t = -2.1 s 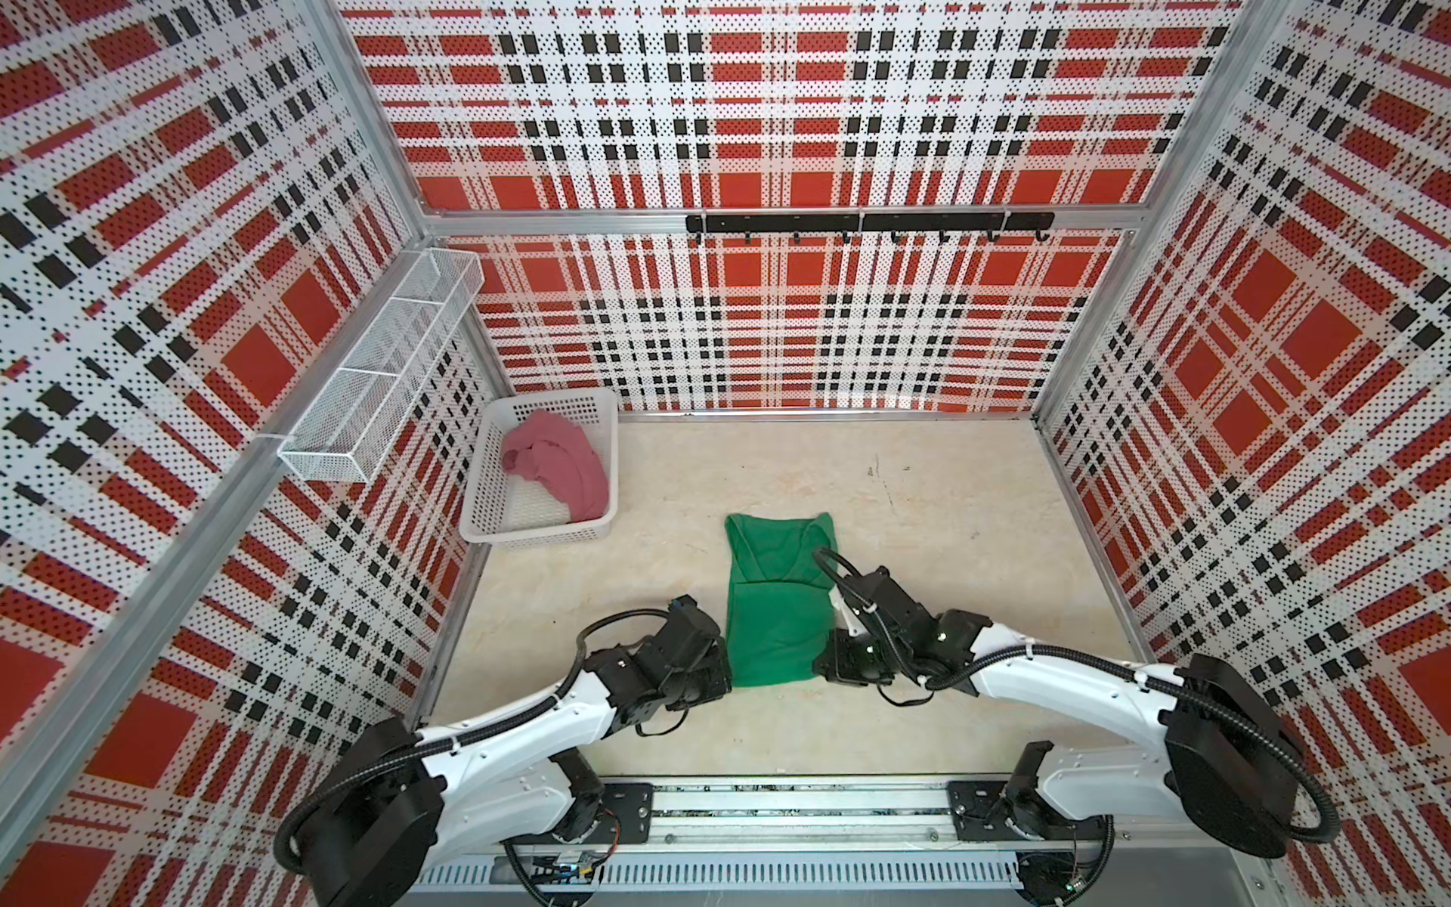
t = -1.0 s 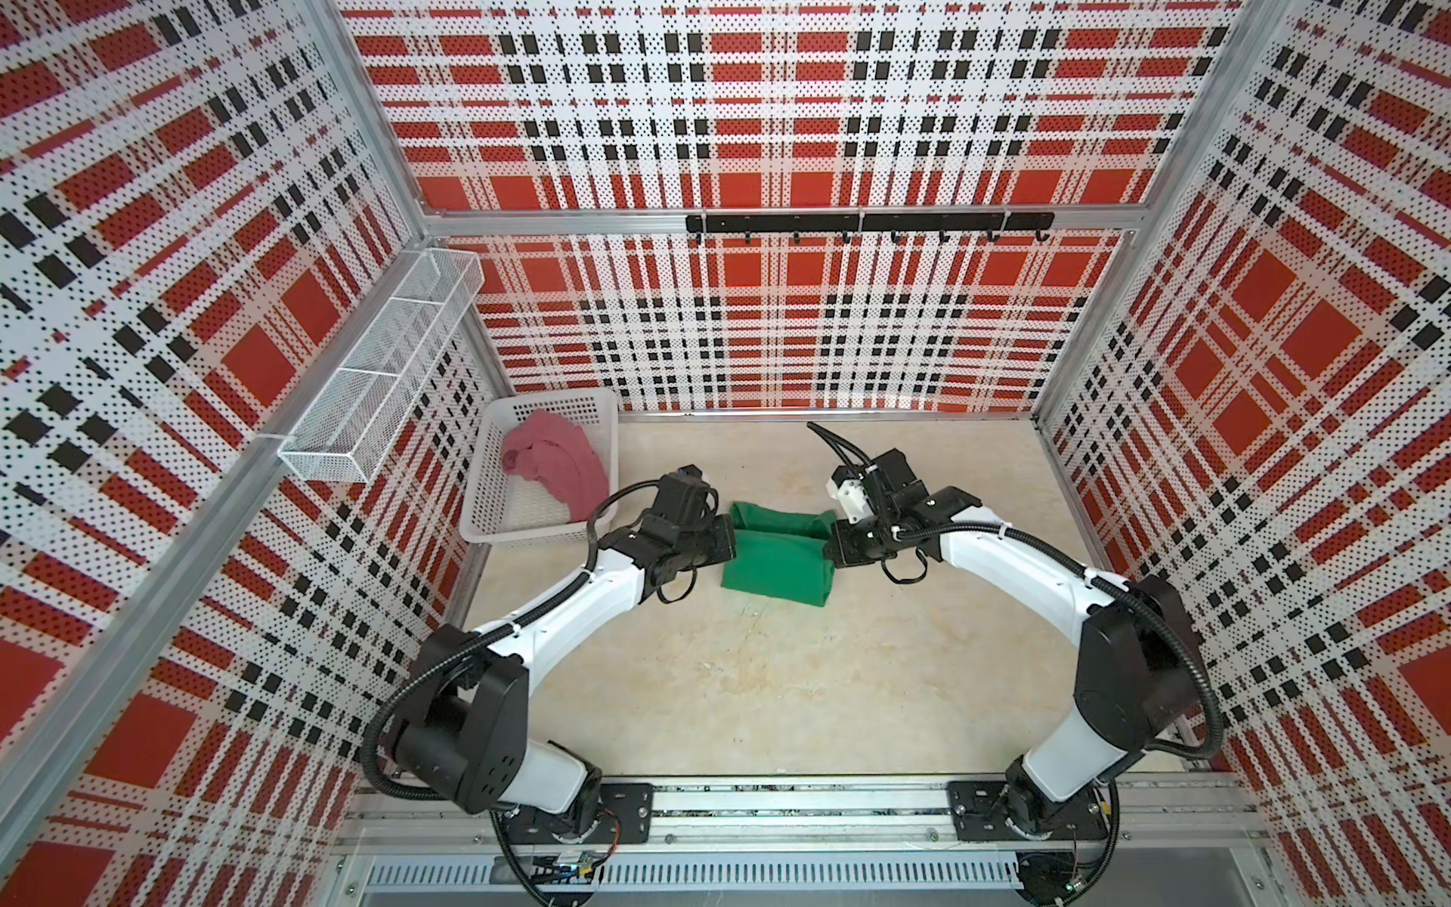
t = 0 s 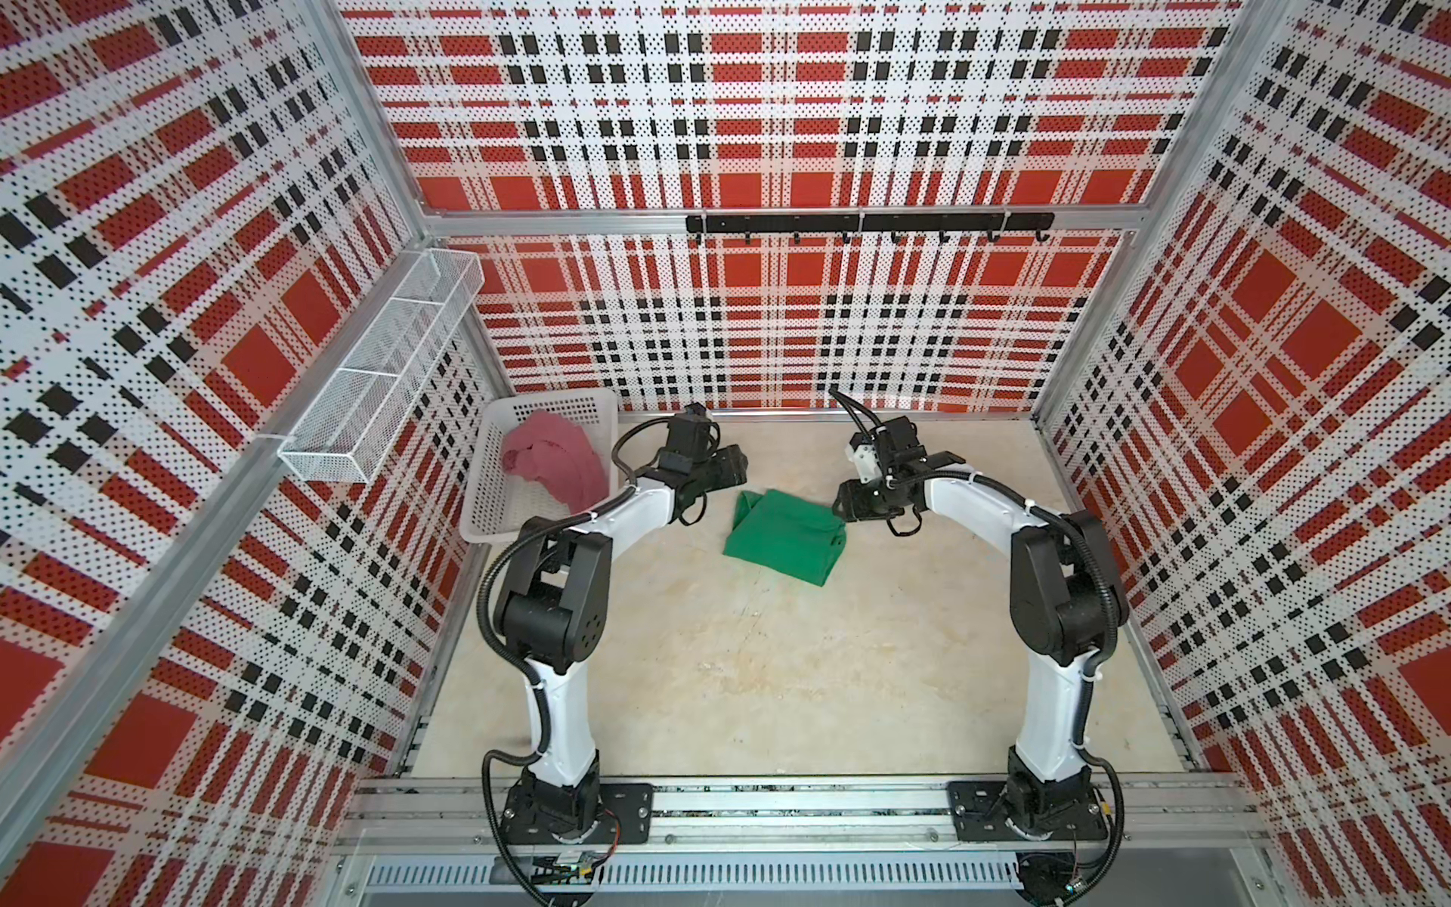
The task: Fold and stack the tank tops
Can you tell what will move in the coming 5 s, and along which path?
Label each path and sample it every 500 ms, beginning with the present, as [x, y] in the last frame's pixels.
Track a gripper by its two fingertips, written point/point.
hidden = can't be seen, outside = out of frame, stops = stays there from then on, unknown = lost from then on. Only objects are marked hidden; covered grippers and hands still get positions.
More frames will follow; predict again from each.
green tank top: [784, 535] [785, 537] [787, 542] [787, 583] stops
robot's left gripper: [719, 468]/[750, 461] [751, 485]/[765, 482] [756, 546]/[768, 543] [741, 570]/[761, 565] [739, 548]/[762, 545] [738, 555]/[762, 552] [756, 547]/[758, 547] [742, 537]/[744, 536] [727, 545]/[747, 541] [699, 560]/[707, 557] [736, 564]/[737, 564]
robot's right gripper: [832, 510]/[854, 508] [828, 532]/[845, 534] [813, 552]/[818, 554] [847, 556]/[860, 558] [827, 545]/[846, 546] [818, 539]/[839, 540] [816, 536]/[818, 536] [812, 525]/[814, 525] [808, 533]/[814, 534] [812, 521]/[828, 521] [822, 530]/[839, 530]

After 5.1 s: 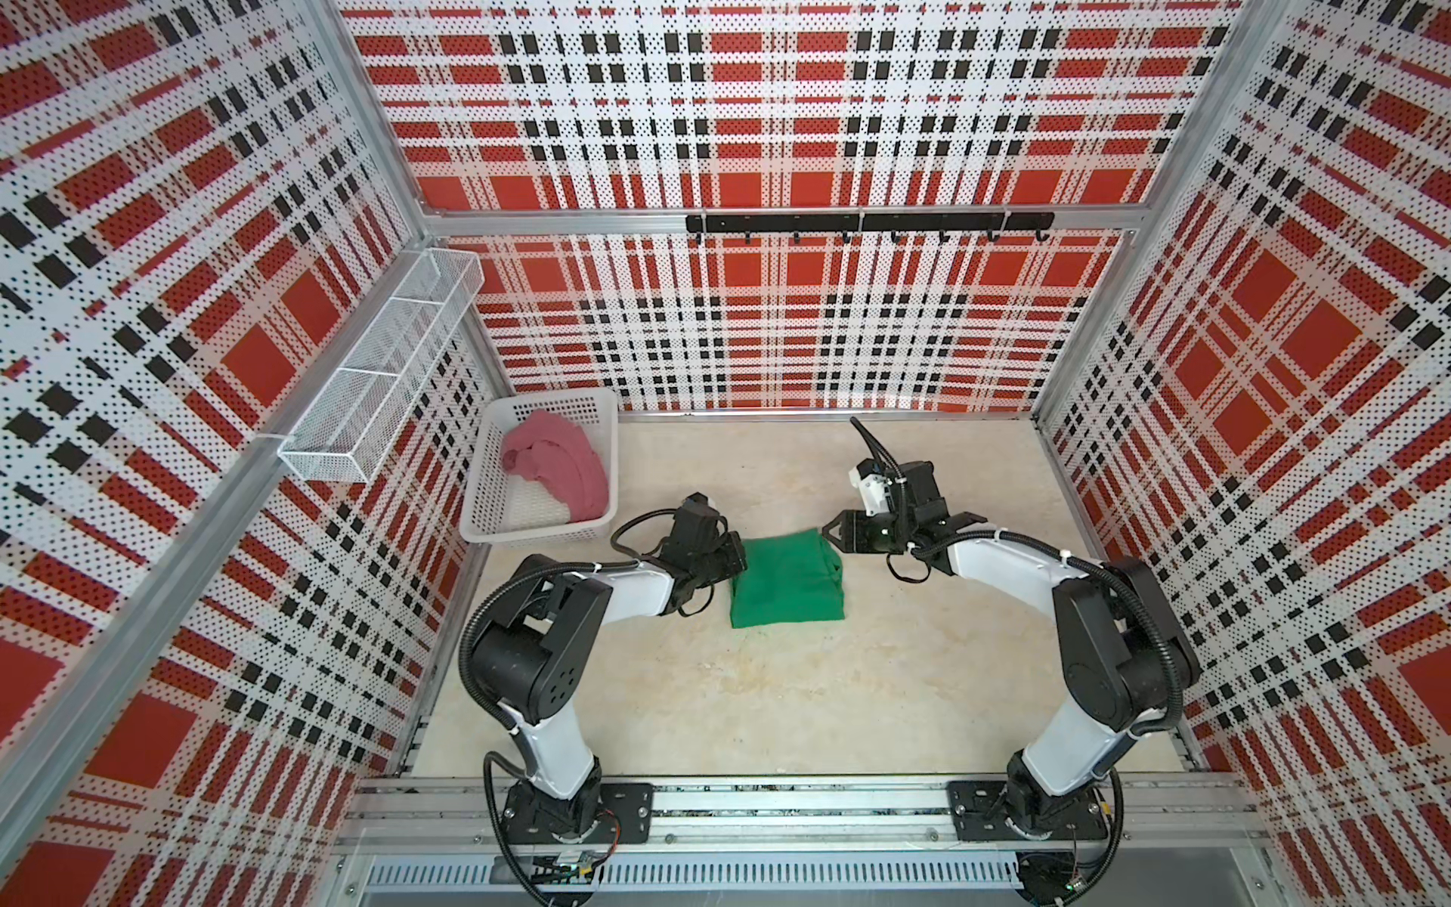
green tank top: [787, 578] [789, 578] [787, 578] [855, 553] [954, 488] [975, 469] [964, 476] [952, 483] [952, 481] [972, 468] [977, 465]
robot's left gripper: [744, 554]/[744, 553] [738, 539]/[754, 533] [727, 553]/[746, 546] [711, 538]/[731, 530] [688, 536]/[708, 527] [659, 524]/[681, 514] [606, 466]/[648, 448] [525, 454]/[565, 424] [537, 477]/[570, 445] [537, 477]/[569, 445] [558, 459]/[560, 457]
robot's right gripper: [822, 532]/[840, 533] [819, 540]/[846, 542] [814, 583]/[840, 586] [892, 545]/[898, 546] [989, 488]/[994, 488] [1009, 471]/[1016, 472] [984, 482]/[1028, 496] [950, 488]/[1002, 499] [937, 484]/[968, 495] [963, 482]/[1004, 487] [954, 478]/[1007, 480]

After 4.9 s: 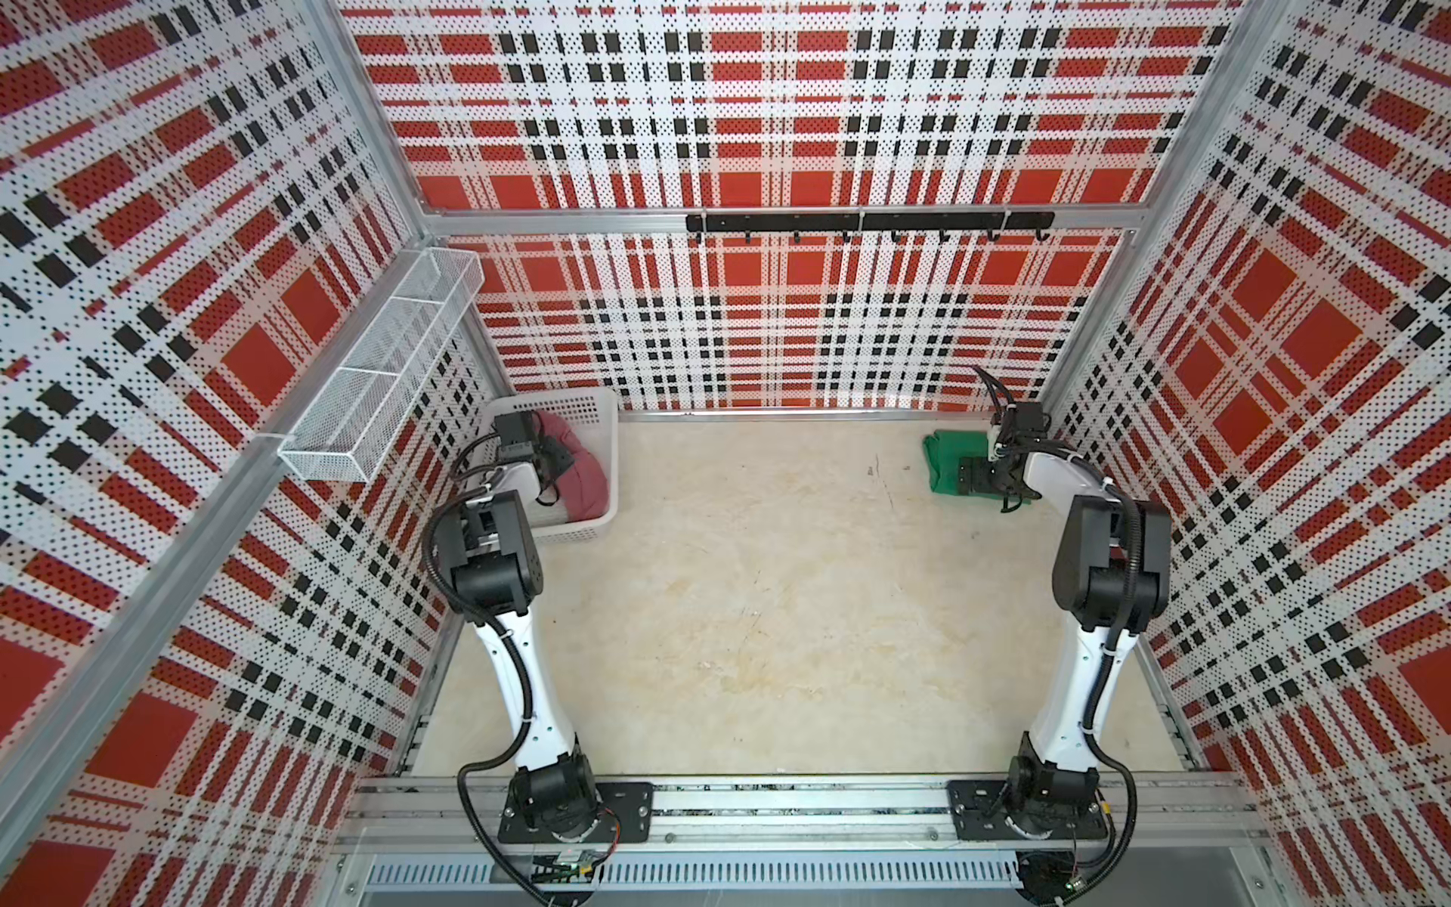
pink tank top: [562, 465] [576, 453] [676, 490] [739, 509] [739, 506] [739, 506] [777, 488] [835, 474] [831, 515] [827, 556] [825, 580]
robot's left gripper: [551, 466]/[564, 454] [575, 414]/[578, 412] [683, 369]/[688, 368] [679, 462]/[721, 454] [698, 577]/[740, 575] [751, 525]/[753, 525] [834, 350]/[835, 350] [723, 287]/[742, 284] [689, 473]/[725, 464] [757, 585]/[770, 582] [804, 629]/[826, 622]
robot's right gripper: [959, 482]/[1010, 484] [918, 501]/[971, 505] [912, 506]/[960, 514] [901, 540]/[949, 547] [881, 537]/[924, 546] [880, 542]/[920, 551] [913, 540]/[942, 554] [911, 543]/[939, 556] [916, 561]/[945, 572] [872, 635]/[899, 631] [876, 634]/[906, 632]

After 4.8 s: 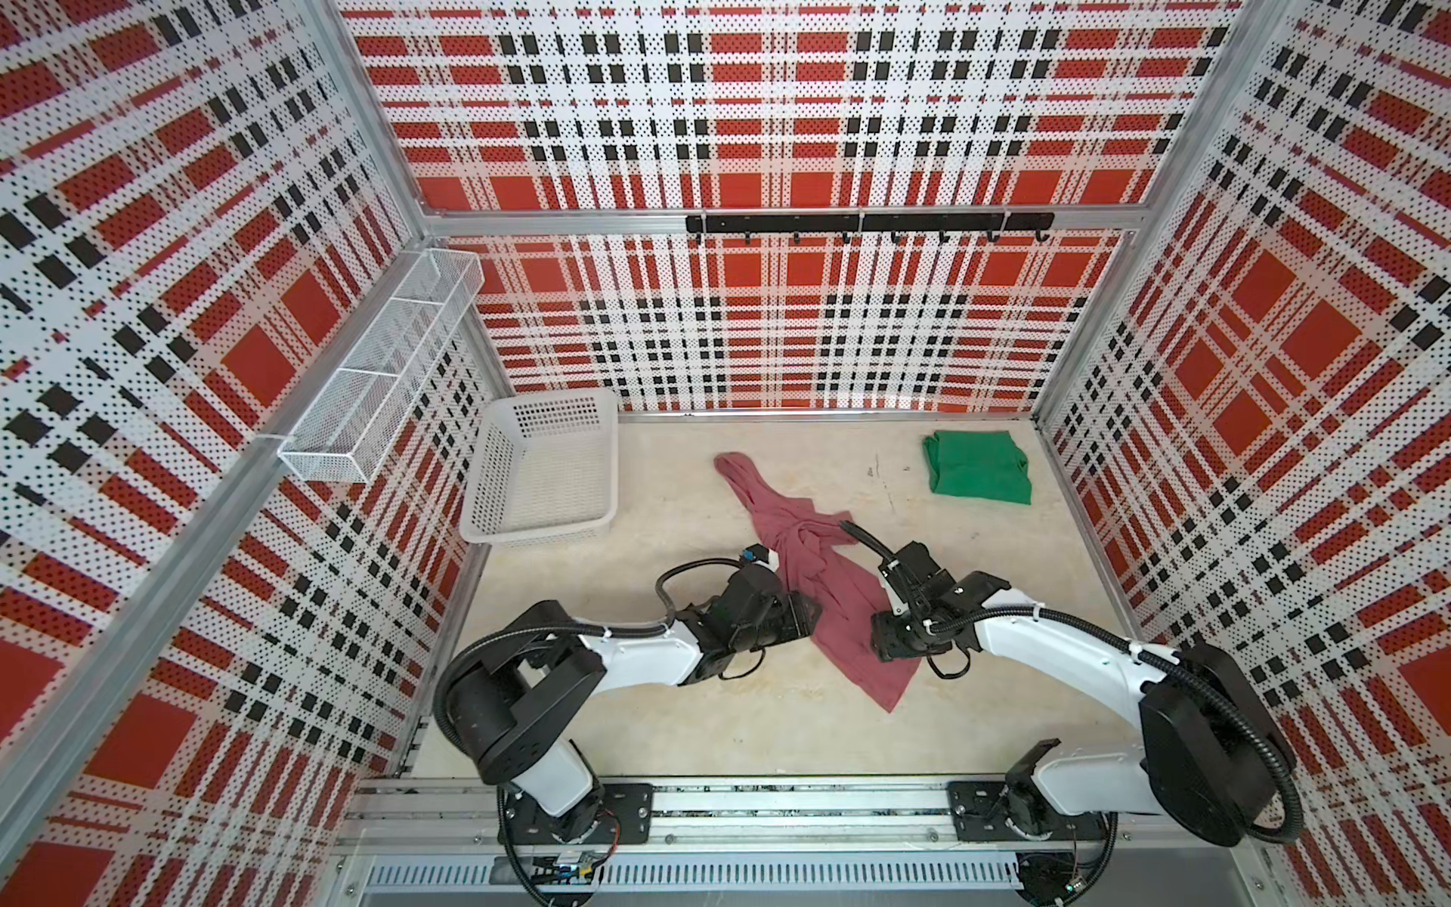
pink tank top: [825, 580] [825, 580] [823, 580] [819, 580] [819, 580] [826, 564] [824, 473] [796, 444] [797, 420] [804, 401] [774, 439]
robot's left gripper: [794, 615]/[819, 608] [811, 631]/[812, 630] [753, 585]/[759, 583] [753, 629]/[786, 627] [768, 669]/[790, 666] [780, 632]/[781, 631] [683, 395]/[684, 395] [622, 332]/[624, 332] [619, 337]/[621, 337] [598, 318]/[599, 318] [623, 309]/[625, 309]
robot's right gripper: [874, 644]/[906, 640] [886, 634]/[890, 634] [911, 600]/[913, 600] [912, 600]/[914, 600] [912, 601]/[915, 601] [917, 584]/[920, 584] [969, 461]/[972, 461] [1015, 380]/[1019, 380] [980, 371]/[983, 371] [1020, 358]/[1024, 357] [970, 354]/[973, 354]

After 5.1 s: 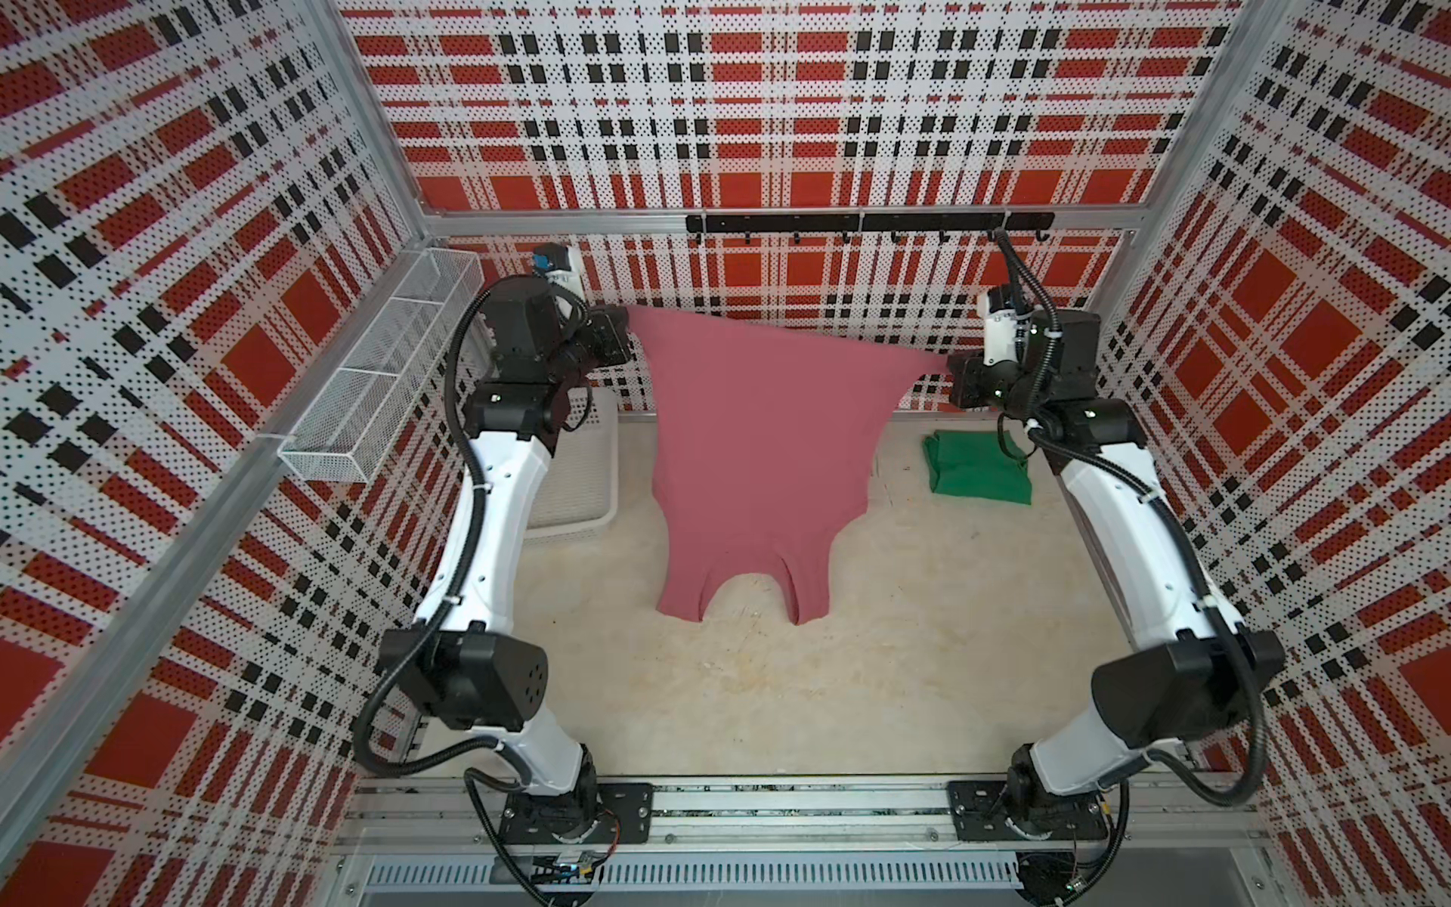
pink tank top: [766, 449] [819, 313] [806, 448] [797, 560] [802, 580] [805, 592] [803, 590] [802, 590] [801, 591] [799, 592] [789, 583]
robot's left gripper: [621, 312]/[622, 311] [646, 263]/[647, 263] [670, 553]/[671, 553] [664, 609]/[665, 608] [678, 644]/[705, 638] [671, 579]/[685, 573] [768, 514]/[774, 514] [730, 538]/[731, 538] [703, 597]/[706, 595] [699, 563]/[704, 561] [675, 570]/[678, 569]
robot's right gripper: [954, 358]/[957, 358] [980, 288]/[982, 288] [944, 556]/[946, 556] [945, 612]/[947, 613] [957, 632]/[969, 637] [917, 620]/[929, 623] [881, 631]/[883, 631] [889, 583]/[891, 583] [899, 507]/[907, 506] [895, 624]/[898, 624] [921, 601]/[923, 601]

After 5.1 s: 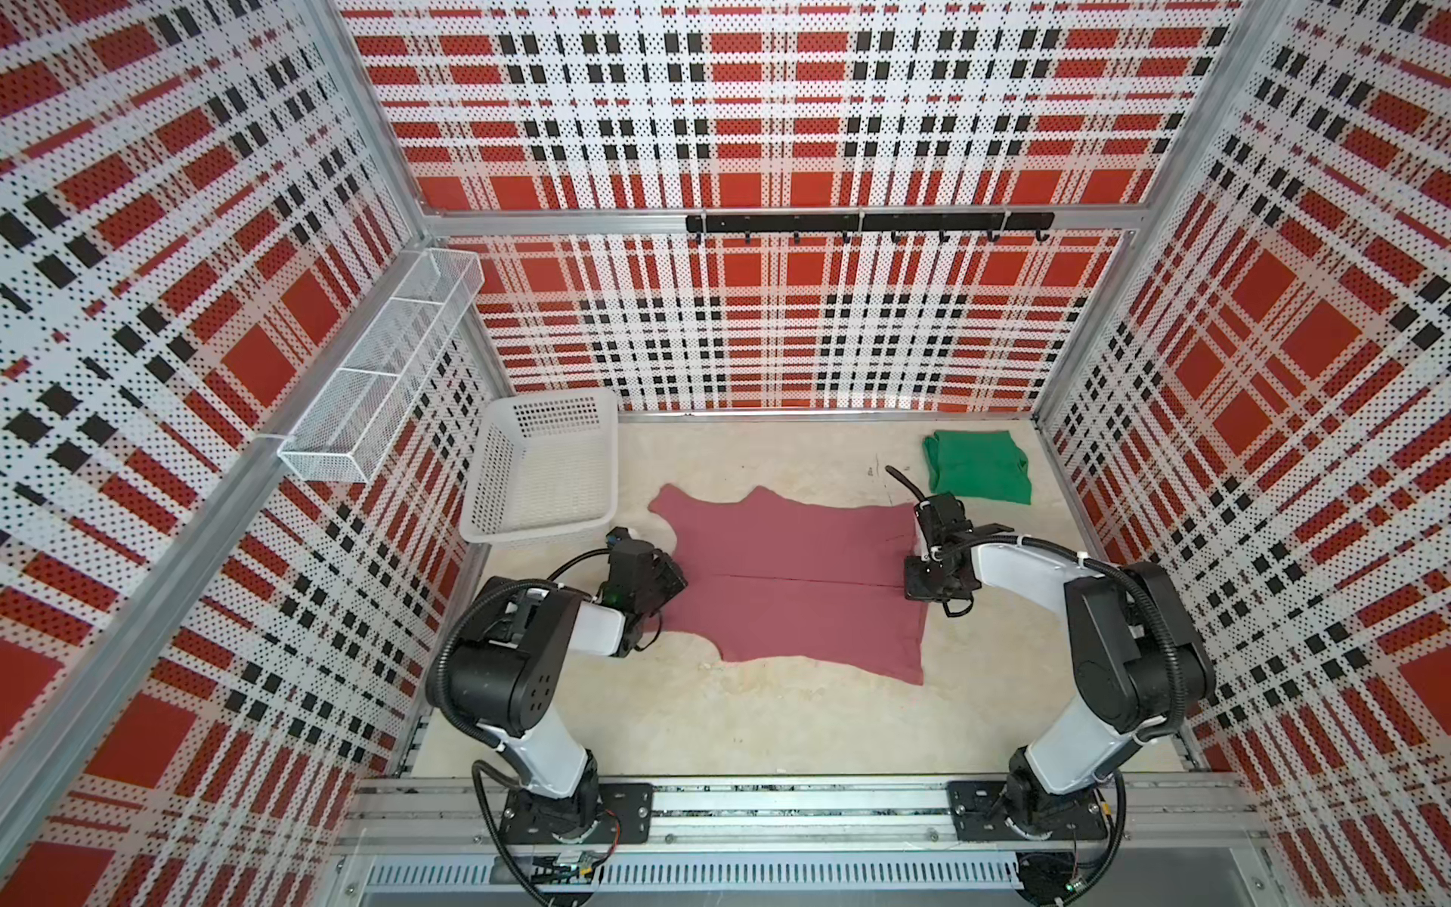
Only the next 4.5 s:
robot's left gripper: [674, 570]/[676, 568] [706, 516]/[716, 512] [759, 508]/[768, 505] [744, 487]/[751, 483] [727, 474]/[754, 466] [698, 654]/[724, 642] [700, 667]/[721, 648] [703, 654]/[716, 639] [706, 648]/[718, 632] [714, 644]/[720, 637]
robot's right gripper: [921, 590]/[924, 590] [907, 534]/[917, 534] [884, 524]/[891, 525] [881, 488]/[893, 489] [907, 513]/[936, 514] [911, 644]/[939, 650] [913, 646]/[941, 653] [901, 650]/[928, 658] [895, 653]/[921, 662] [893, 646]/[912, 653]

